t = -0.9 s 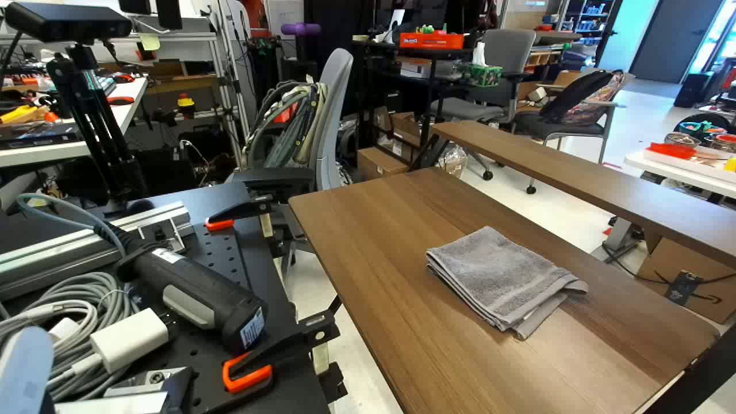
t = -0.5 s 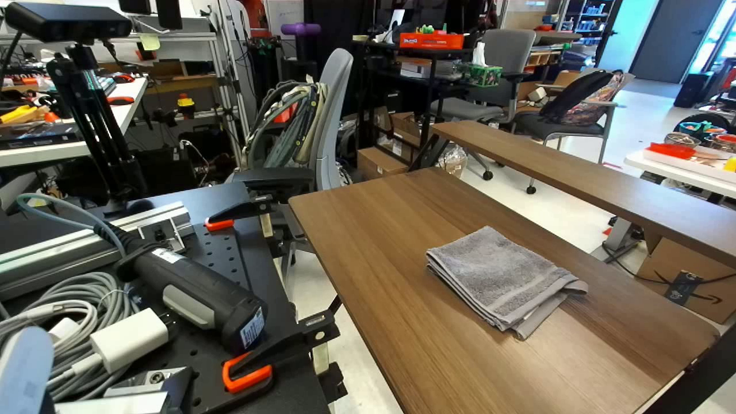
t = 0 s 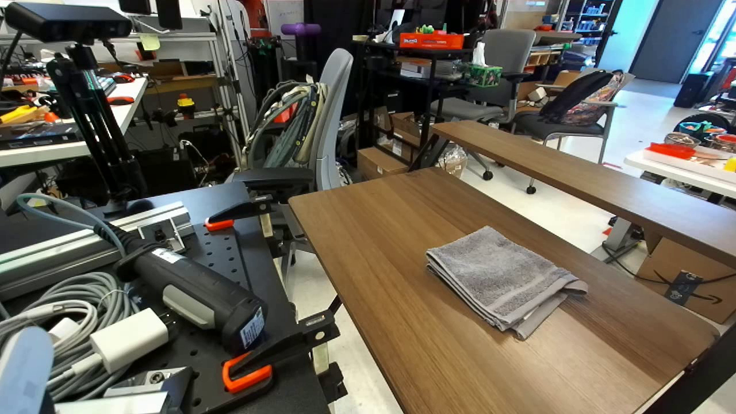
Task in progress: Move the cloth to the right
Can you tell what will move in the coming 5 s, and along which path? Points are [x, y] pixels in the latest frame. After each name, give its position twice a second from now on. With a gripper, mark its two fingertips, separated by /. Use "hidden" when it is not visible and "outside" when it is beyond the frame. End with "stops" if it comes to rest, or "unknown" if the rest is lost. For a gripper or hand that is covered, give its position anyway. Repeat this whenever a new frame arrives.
folded gray cloth: [505, 278] [505, 278] [505, 278] [505, 278] [505, 278] [505, 278] [505, 278] [505, 278] [505, 278] [500, 275] [474, 258]
gripper: [140, 9]/[173, 25] [162, 8]/[190, 21] [267, 11]/[280, 10] [365, 64]/[367, 46] [431, 115]/[430, 87] [484, 174]/[484, 140] [503, 203]/[502, 168] [496, 228]/[496, 192] [505, 260]/[504, 223] [499, 287]/[496, 250] [480, 286]/[472, 253]

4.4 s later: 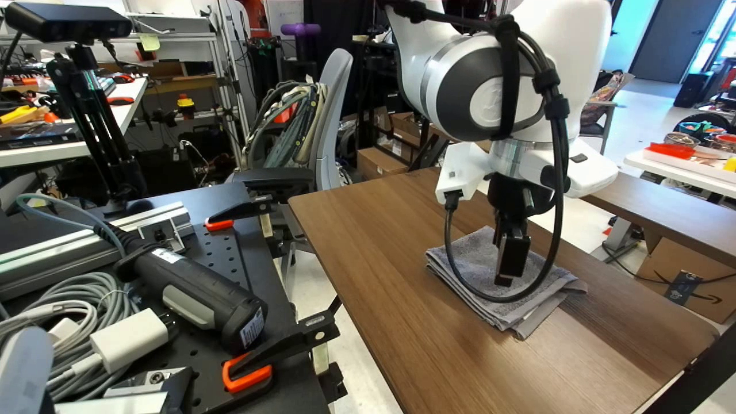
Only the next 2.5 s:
folded gray cloth: [505, 278] [479, 261] [454, 244] [434, 229] [425, 221] [417, 214]
gripper: [502, 283]/[499, 246] [483, 290]/[477, 256] [456, 267]/[446, 240] [420, 244]/[411, 223] [412, 227]/[403, 208] [408, 217]/[400, 199]

